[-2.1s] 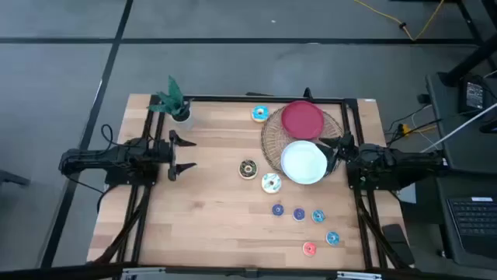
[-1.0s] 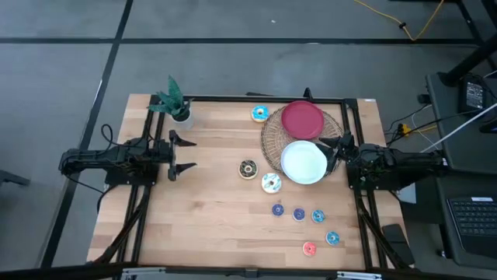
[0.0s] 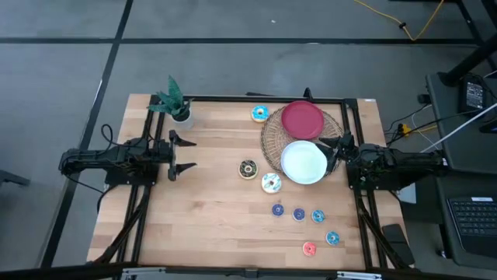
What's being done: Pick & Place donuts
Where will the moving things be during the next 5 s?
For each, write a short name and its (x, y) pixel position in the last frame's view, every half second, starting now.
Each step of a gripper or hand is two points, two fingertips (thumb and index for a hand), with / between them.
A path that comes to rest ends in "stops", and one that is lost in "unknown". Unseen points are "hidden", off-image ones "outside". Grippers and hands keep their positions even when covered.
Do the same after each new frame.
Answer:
robot's right gripper: (316, 143)/(319, 139) (316, 143)/(319, 139) (316, 143)/(319, 139) (316, 141)/(318, 137) (315, 137)/(318, 128) (304, 125)/(309, 113) (281, 108)/(288, 96) (266, 85)/(275, 75) (272, 63)/(281, 52) (275, 66)/(282, 55) (264, 77)/(270, 67)

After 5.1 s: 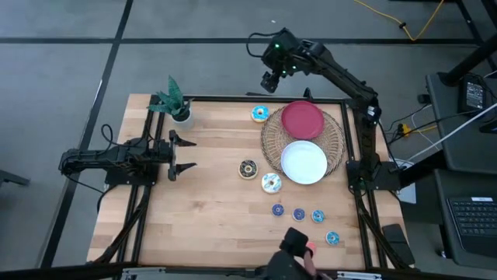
human hand: (299, 264)/(308, 252) (302, 278)/(312, 271) (280, 277)/(290, 271) (263, 277)/(274, 269) (251, 276)/(264, 265) (246, 275)/(261, 262) (246, 274)/(262, 261) (247, 274)/(262, 261) (249, 275)/(262, 265) (251, 277)/(262, 271) (252, 278)/(262, 275)
robot's right gripper: (263, 78)/(269, 69) (257, 89)/(264, 81) (249, 98)/(258, 94) (249, 107)/(258, 103) (251, 116)/(259, 111) (251, 119)/(260, 114) (254, 121)/(260, 117) (257, 120)/(259, 119) (258, 121)/(259, 120) (258, 121)/(259, 121) (257, 125)/(257, 125)

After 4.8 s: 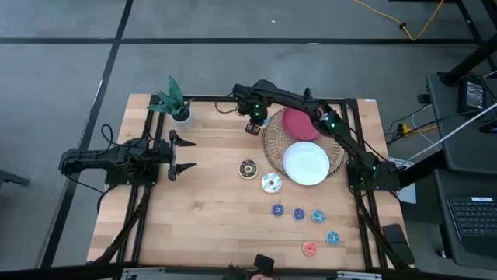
blue frosted donut: (261, 120) (260, 118) (260, 112) (262, 110) (271, 120) (288, 129) (308, 137) (315, 143) (317, 150) (317, 155) (317, 159)
robot's right gripper: (258, 125)/(258, 124) (257, 124)/(257, 123) (259, 119)/(260, 118) (264, 116)/(265, 115) (273, 125)/(273, 124) (296, 140)/(296, 139) (314, 148)/(314, 147) (319, 152)/(319, 151) (321, 156)/(322, 155) (319, 160)/(320, 159) (315, 162)/(316, 161)

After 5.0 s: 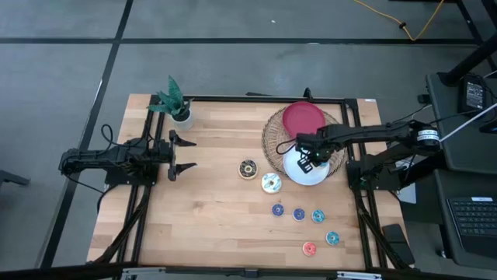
robot's right gripper: (315, 162)/(316, 161) (313, 164)/(314, 164) (313, 165)/(315, 164) (310, 168)/(317, 163) (310, 168)/(317, 163) (306, 167)/(314, 161) (308, 165)/(315, 159) (312, 165)/(319, 158) (314, 157)/(319, 149) (316, 153)/(320, 144) (314, 150)/(318, 141)

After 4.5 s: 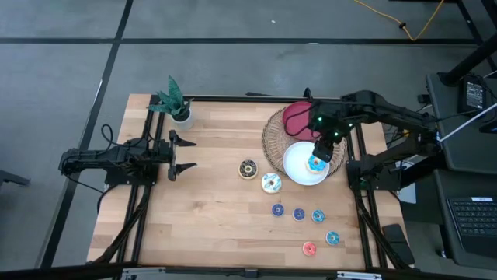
robot's right gripper: (316, 153)/(320, 144) (314, 150)/(318, 141) (297, 144)/(300, 135) (271, 145)/(276, 136) (257, 150)/(262, 141) (249, 157)/(255, 148) (245, 161)/(250, 152) (242, 170)/(248, 162) (242, 174)/(249, 166) (243, 178)/(249, 171) (243, 179)/(248, 173)

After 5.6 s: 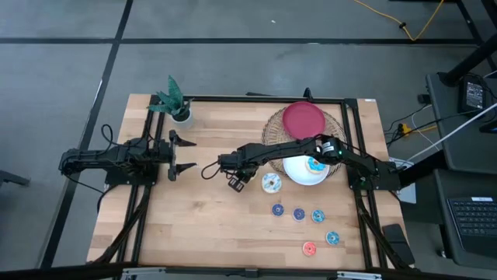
chocolate sprinkled donut: (248, 171) (248, 171) (249, 168) (250, 165) (252, 163) (258, 155) (270, 154) (283, 153) (295, 152) stops
robot's right gripper: (245, 177)/(247, 175) (246, 177)/(247, 175) (245, 173)/(246, 171) (252, 172)/(253, 170) (251, 169)/(253, 168) (259, 161)/(260, 159) (276, 158)/(277, 156) (289, 158)/(290, 156) (292, 155)/(294, 153) stops

